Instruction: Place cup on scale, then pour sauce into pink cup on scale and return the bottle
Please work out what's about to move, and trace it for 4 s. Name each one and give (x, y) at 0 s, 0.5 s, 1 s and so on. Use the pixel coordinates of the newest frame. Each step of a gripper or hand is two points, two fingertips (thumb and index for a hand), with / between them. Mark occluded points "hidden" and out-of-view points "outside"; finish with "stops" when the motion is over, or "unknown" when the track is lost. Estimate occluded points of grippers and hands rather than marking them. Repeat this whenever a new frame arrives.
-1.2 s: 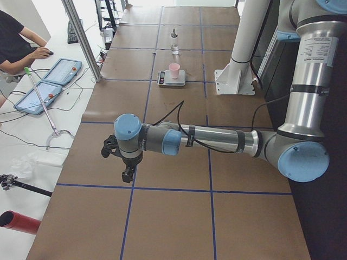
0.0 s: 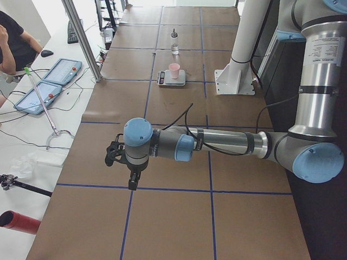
person's hand: (3, 28)/(1, 25) (3, 28)/(1, 26) (3, 29)/(1, 26) (3, 28)/(1, 25) (3, 27)/(1, 24) (9, 30)/(9, 27) (17, 33)/(18, 31) (16, 33)/(17, 30) (4, 29)/(3, 26)
robot's left gripper: (135, 186)/(140, 166) (136, 185)/(142, 165) (145, 190)/(150, 170) (149, 192)/(154, 172) (149, 189)/(154, 169) (146, 185)/(152, 166) (143, 182)/(149, 162) (145, 183)/(150, 164) (149, 189)/(153, 169)
robot's right gripper: outside outside outside outside outside (172, 0)/outside (172, 2)/outside stops

